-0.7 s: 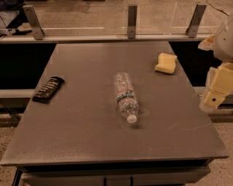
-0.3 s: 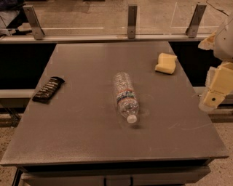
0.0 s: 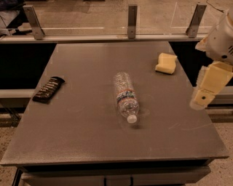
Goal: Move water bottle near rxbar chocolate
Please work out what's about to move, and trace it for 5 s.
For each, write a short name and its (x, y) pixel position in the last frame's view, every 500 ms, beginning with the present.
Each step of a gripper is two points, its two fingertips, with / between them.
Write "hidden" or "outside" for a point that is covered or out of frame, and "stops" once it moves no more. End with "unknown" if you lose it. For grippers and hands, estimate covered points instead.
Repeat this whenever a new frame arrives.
clear plastic water bottle: (126, 96) (126, 96) (126, 96) (126, 96) (126, 96) (126, 96) (122, 95) (122, 91) (119, 84) (116, 78) (112, 78)
robot gripper: (196, 107)/(196, 48) (164, 105)/(172, 51) (136, 105)/(153, 57) (122, 115)/(141, 68) (117, 122)/(135, 77) (116, 125)/(132, 86) (120, 118)/(130, 100) (124, 113)/(132, 97) (126, 105)/(133, 90) (127, 100)/(132, 85) (122, 100)/(128, 85)

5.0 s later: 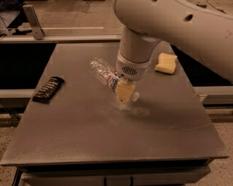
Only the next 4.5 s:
clear plastic water bottle: (112, 78) (98, 73) (89, 76) (83, 83) (77, 90) (76, 93) (75, 96) (75, 97) stops
robot gripper: (122, 100)/(128, 85) (109, 94)/(114, 79) (102, 96)/(106, 81) (97, 102)/(100, 87) (92, 108)/(94, 93) (90, 113)/(94, 87) (89, 119)/(93, 82) (91, 122)/(97, 78) (101, 122)/(109, 75) (111, 121)/(121, 73)

